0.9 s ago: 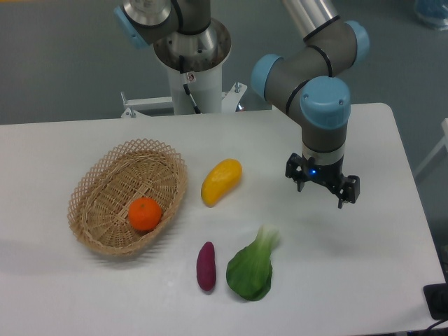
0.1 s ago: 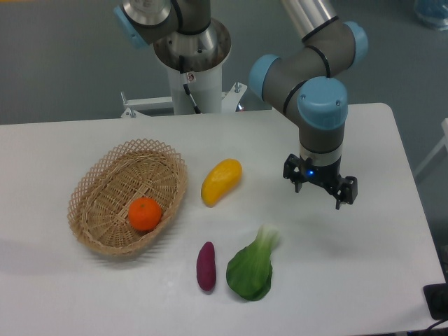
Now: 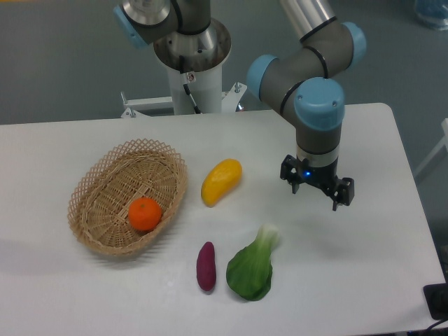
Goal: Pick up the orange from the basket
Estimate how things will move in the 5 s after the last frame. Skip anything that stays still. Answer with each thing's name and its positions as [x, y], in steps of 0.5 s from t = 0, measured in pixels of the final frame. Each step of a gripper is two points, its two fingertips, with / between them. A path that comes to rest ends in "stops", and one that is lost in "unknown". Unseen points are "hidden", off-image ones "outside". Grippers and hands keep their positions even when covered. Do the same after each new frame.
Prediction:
orange: [145, 214] [145, 214] [145, 214] [145, 214] [145, 214] [145, 214] [144, 215] [143, 216] [142, 216] [162, 216] [209, 214]
gripper: [337, 206]/[299, 191] [302, 219]/[264, 206] [270, 219]/[230, 212] [221, 218]/[182, 213] [176, 214]/[138, 212] [161, 216]/[123, 216] [160, 217]/[123, 216] [162, 214]/[126, 214] [153, 215]/[133, 215] [168, 215]/[148, 215] [217, 216]/[196, 214]

